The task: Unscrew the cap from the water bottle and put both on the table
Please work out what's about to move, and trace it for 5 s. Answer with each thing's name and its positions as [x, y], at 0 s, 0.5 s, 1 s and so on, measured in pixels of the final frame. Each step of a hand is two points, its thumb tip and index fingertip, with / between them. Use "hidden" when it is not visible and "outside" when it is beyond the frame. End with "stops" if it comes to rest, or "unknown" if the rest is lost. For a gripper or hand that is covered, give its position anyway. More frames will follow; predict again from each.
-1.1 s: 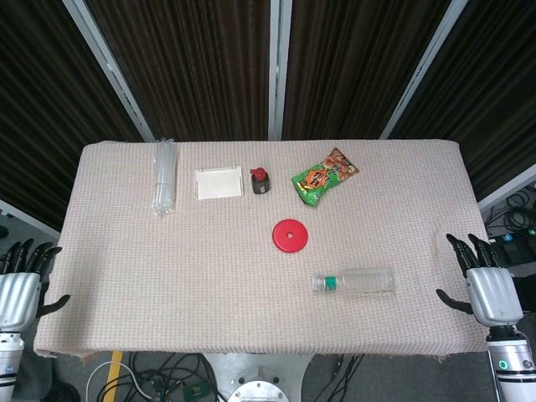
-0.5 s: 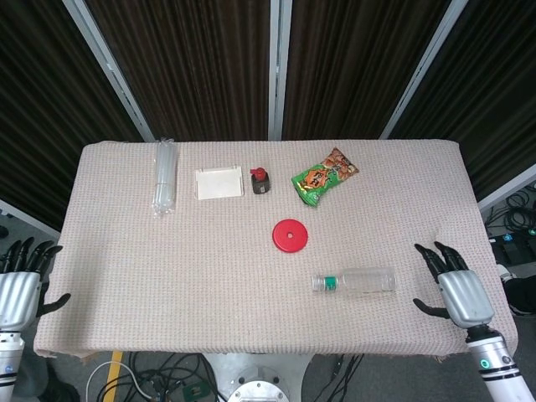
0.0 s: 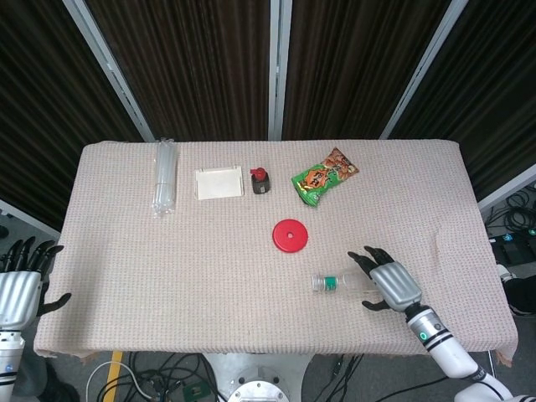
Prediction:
clear plastic water bottle with green band: [355, 281] [355, 281] [327, 268] [268, 260] [252, 261] stops
white bottle cap: [316, 283] [316, 283] [287, 268] [228, 262] [211, 263] stops
left robot hand: [71, 294]/[64, 246] [72, 293]/[64, 245] [115, 278]/[118, 229] [177, 276]/[187, 227] [201, 275]/[213, 226] [208, 275]/[219, 225] [209, 277]/[222, 226] stops
right robot hand: [363, 302]/[348, 253] [358, 294]/[348, 261] [331, 282]/[326, 253] [274, 275]/[267, 244] [257, 276]/[249, 244] stops

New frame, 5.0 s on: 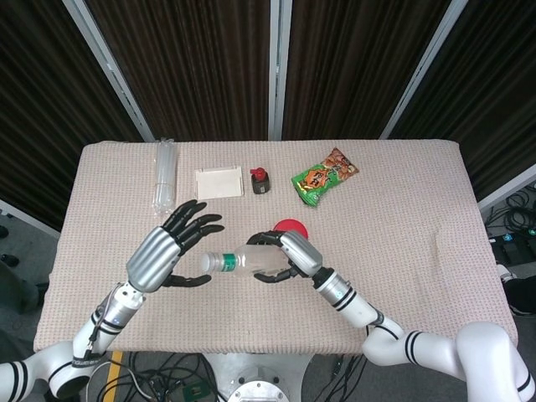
clear plastic water bottle with green band: [249, 260] [248, 262] [250, 259] [252, 257] [252, 258] [253, 259] [253, 259] [253, 259] [273, 257] [290, 262] [298, 267]
white bottle cap: [207, 262] [206, 263] [208, 260] [210, 258] [210, 258] [210, 259] [210, 259] [208, 259] [183, 255] [172, 270] [174, 275]
left robot hand: [211, 277]/[224, 228] [210, 277]/[222, 227] [209, 278]/[221, 232] [203, 276]/[213, 243] [207, 272]/[216, 246] [209, 271]/[218, 250] [211, 271]/[219, 250] [209, 270]/[217, 250] [182, 265]/[189, 247] [164, 276]/[175, 249] [138, 278]/[146, 237]
right robot hand: [254, 275]/[247, 243] [254, 276]/[247, 245] [255, 274]/[248, 243] [257, 273]/[250, 241] [257, 274]/[251, 242] [258, 275]/[251, 242] [258, 275]/[251, 242] [259, 275]/[252, 242] [279, 271]/[272, 241] [298, 275]/[289, 247] [325, 278]/[318, 246]

